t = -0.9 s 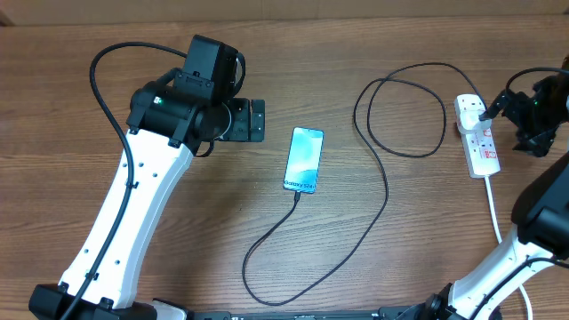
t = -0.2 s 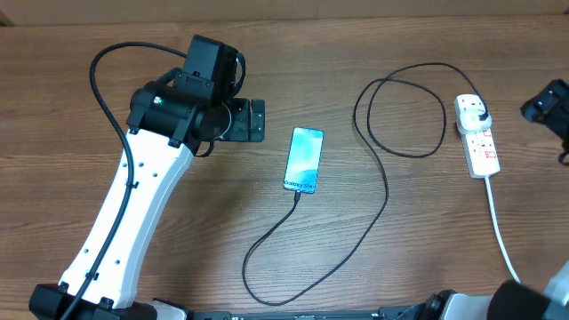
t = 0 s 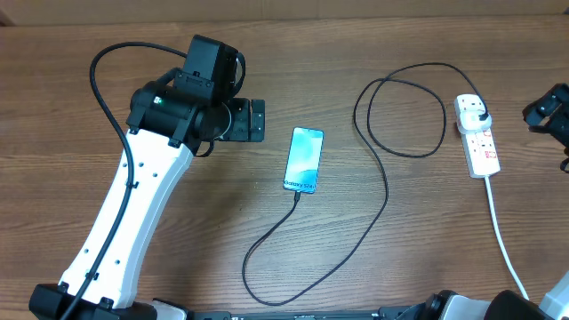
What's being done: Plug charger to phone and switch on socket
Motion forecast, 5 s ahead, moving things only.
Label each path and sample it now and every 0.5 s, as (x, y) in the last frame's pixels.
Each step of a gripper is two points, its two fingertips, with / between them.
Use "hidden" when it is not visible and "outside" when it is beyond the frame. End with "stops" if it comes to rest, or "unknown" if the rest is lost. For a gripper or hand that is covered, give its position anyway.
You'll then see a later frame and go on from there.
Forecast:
robot's left gripper: (208, 122)/(257, 123) (208, 122)/(257, 123) (208, 122)/(257, 122) (219, 87)/(269, 92) (200, 86)/(253, 99) (133, 131)/(193, 139) (127, 168)/(184, 172) (136, 185)/(182, 179) (139, 191)/(185, 185) stops

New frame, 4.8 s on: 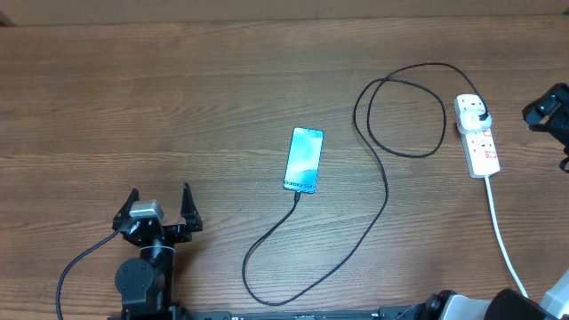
robot's right gripper: (526, 114)/outside (526, 114)/outside (510, 56)/(564, 78) (426, 86)/(478, 80) (407, 149)/(455, 140) (401, 167)/(447, 159) (395, 174)/(439, 169) (399, 182)/(445, 177) (399, 182)/(445, 177) (393, 185)/(440, 175) (393, 185)/(440, 175)

